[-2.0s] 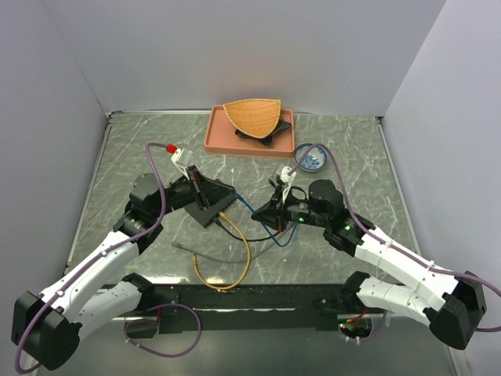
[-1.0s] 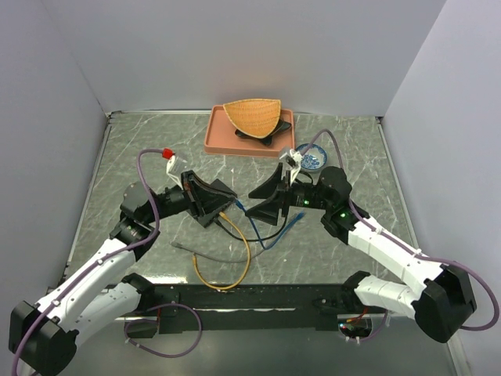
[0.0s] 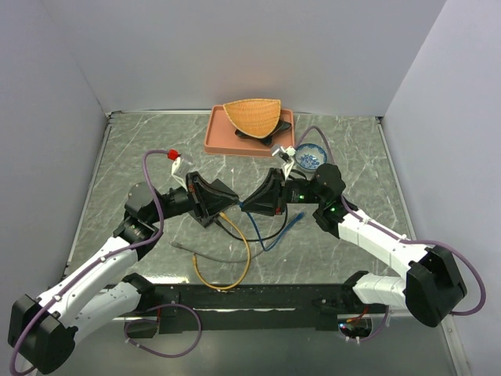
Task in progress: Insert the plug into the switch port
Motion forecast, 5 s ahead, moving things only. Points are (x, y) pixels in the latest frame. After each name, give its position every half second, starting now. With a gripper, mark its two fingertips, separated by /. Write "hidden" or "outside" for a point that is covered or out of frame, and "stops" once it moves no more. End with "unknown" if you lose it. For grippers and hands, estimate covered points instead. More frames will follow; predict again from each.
blue network cable: (266, 249) (268, 251) (276, 249) (294, 247) (302, 248) (301, 249) (295, 248) (288, 246) (283, 244) stops
robot's left gripper: (238, 198)/(238, 198) (237, 196)/(238, 198) (217, 177)/(231, 190) (187, 179)/(208, 175) (196, 182)/(219, 176) (190, 185)/(208, 176) (194, 181)/(210, 172) (200, 185)/(214, 177) (202, 186)/(215, 179) (204, 187)/(215, 180) (206, 187)/(216, 182)
robot's right gripper: (241, 207)/(241, 204) (241, 206)/(241, 206) (249, 205)/(249, 205) (261, 198)/(261, 198) (259, 203)/(259, 203) (253, 209)/(253, 209) (250, 210)/(250, 210) (240, 214)/(240, 214) (238, 214)/(238, 214) stops

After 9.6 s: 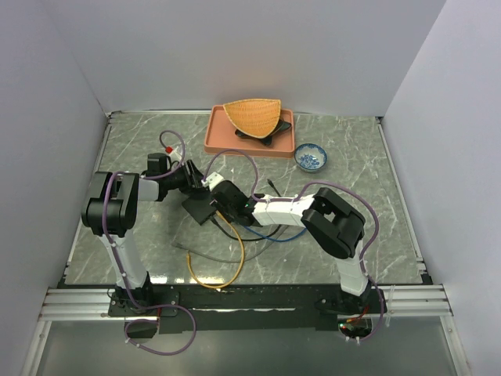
robot's left gripper: (207, 187)/(213, 184) (206, 188)/(212, 185) (205, 187)/(211, 185) (205, 188)/(211, 186) (203, 189)/(212, 186) (192, 189)/(210, 182) (169, 173)/(188, 164) (159, 191)/(176, 179) (156, 193)/(175, 179) (153, 193)/(172, 178) (152, 192)/(171, 178)
robot's right gripper: (228, 210)/(228, 210) (227, 209)/(227, 209) (224, 208)/(224, 208) (224, 209)/(225, 208) (225, 209)/(225, 209) (218, 206)/(232, 196) (222, 200)/(244, 186) (219, 226)/(239, 209) (199, 253)/(215, 232) (198, 257)/(211, 241) (200, 250)/(201, 249)

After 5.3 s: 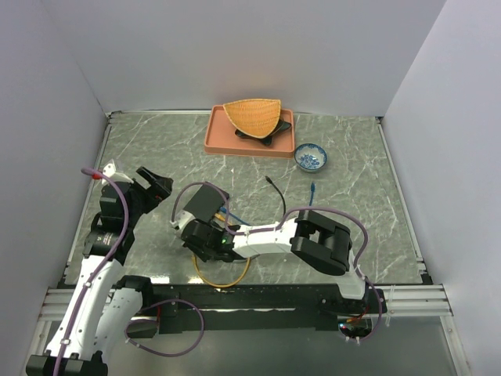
blue network cable: (280, 234) (280, 234) (280, 234) (280, 236) (283, 245) stops
grey network cable: (243, 261) (243, 259) (229, 260) (235, 253) (269, 240) (297, 232) (293, 261) (294, 267) stops
yellow network cable: (246, 270) (246, 270) (244, 265) (248, 260) (250, 269) stops
robot's right gripper: (199, 250)/(199, 250) (198, 255)/(198, 255) (192, 248)/(192, 248) (202, 242)/(202, 242) (244, 216)/(244, 216) (284, 193)/(284, 193) (256, 245)/(256, 245) (251, 258)/(263, 235) (232, 253)/(241, 234) (229, 258)/(233, 249) (233, 251)/(234, 250)

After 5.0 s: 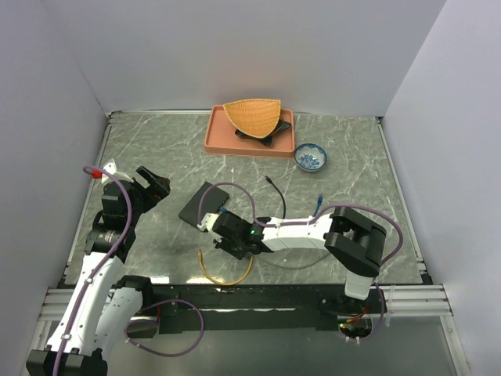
grey network cable: (294, 267) (294, 267) (294, 267) (294, 267) (294, 267) (294, 267) (294, 265) (293, 260) (293, 258) stops
robot's left gripper: (146, 194)/(166, 179) (146, 194)/(167, 180) (148, 194)/(169, 179) (152, 192)/(172, 179) (152, 192)/(172, 179) (152, 192)/(172, 179) (152, 192)/(172, 179) (170, 185)/(188, 178) (204, 186)/(214, 189) (236, 200)/(245, 204) (248, 206)/(249, 207)
robot's right gripper: (233, 251)/(234, 250) (234, 249)/(234, 249) (238, 237)/(238, 237) (237, 247)/(243, 237) (236, 248)/(240, 242) (239, 247)/(239, 247) (239, 242)/(239, 242) (245, 229)/(245, 229) (250, 225)/(250, 225) (251, 222)/(251, 222) (253, 220)/(253, 220)

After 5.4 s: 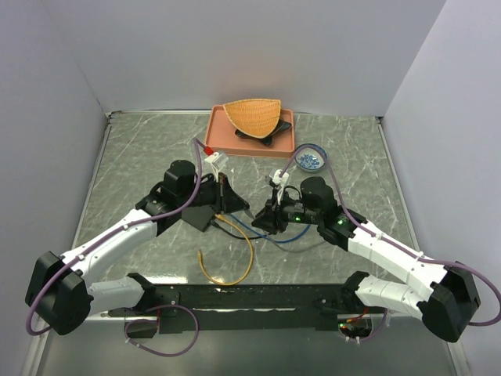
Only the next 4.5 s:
robot's left gripper: (248, 205)/(248, 205) (246, 201)/(246, 201) (245, 201)/(245, 201) (245, 201)/(245, 201) (243, 201)/(244, 201) (243, 200)/(243, 200) (240, 198)/(245, 199) (219, 188)/(238, 187) (183, 193)/(201, 183) (178, 200)/(196, 189)
robot's right gripper: (252, 223)/(255, 216) (247, 221)/(262, 203) (242, 212)/(248, 205) (243, 211)/(246, 208) (242, 211)/(245, 207) (243, 210)/(243, 210) (243, 209)/(243, 209) (247, 210)/(247, 210) (253, 215)/(254, 214) (256, 217)/(256, 216)

